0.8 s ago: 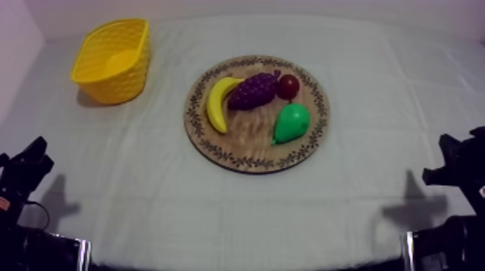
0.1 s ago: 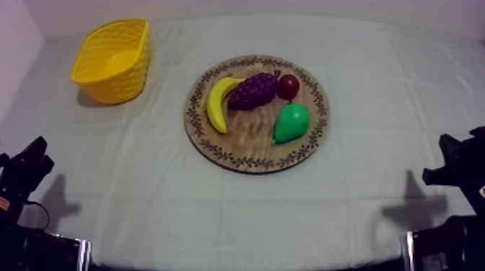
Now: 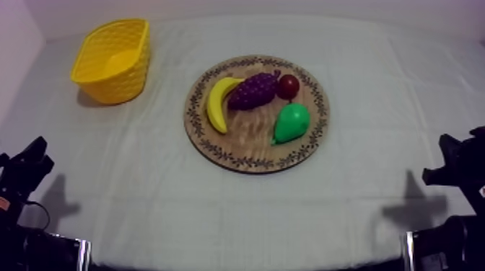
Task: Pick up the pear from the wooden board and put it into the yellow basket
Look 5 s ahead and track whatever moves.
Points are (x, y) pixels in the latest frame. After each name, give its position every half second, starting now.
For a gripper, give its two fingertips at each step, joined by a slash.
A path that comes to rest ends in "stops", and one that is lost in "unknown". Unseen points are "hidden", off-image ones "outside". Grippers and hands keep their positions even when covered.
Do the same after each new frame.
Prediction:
robot's left gripper: (43, 142)/(43, 142) (41, 143)/(41, 143) (22, 123)/(22, 122) (10, 38)/(10, 37) outside outside (256, 65)/(257, 66) (256, 111)/(260, 114) (237, 119)/(274, 151) (247, 116)/(286, 154) (276, 113)/(314, 149)

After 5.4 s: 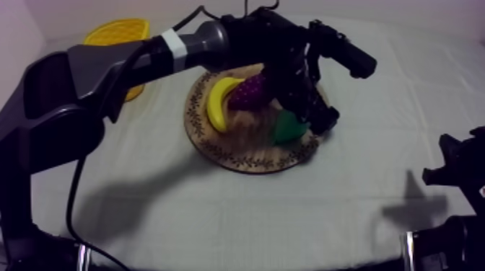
green pear: (292, 123) (292, 123) (287, 122) hidden hidden hidden (105, 39) (113, 64) stops
robot's left gripper: (281, 102)/(319, 133) (275, 107)/(310, 137) (275, 111)/(298, 132) (244, 61)/(271, 78) outside outside (94, 46)/(119, 45) (91, 66)/(126, 65) (75, 40)/(91, 37) (45, 47)/(50, 46) (37, 120)/(38, 120)

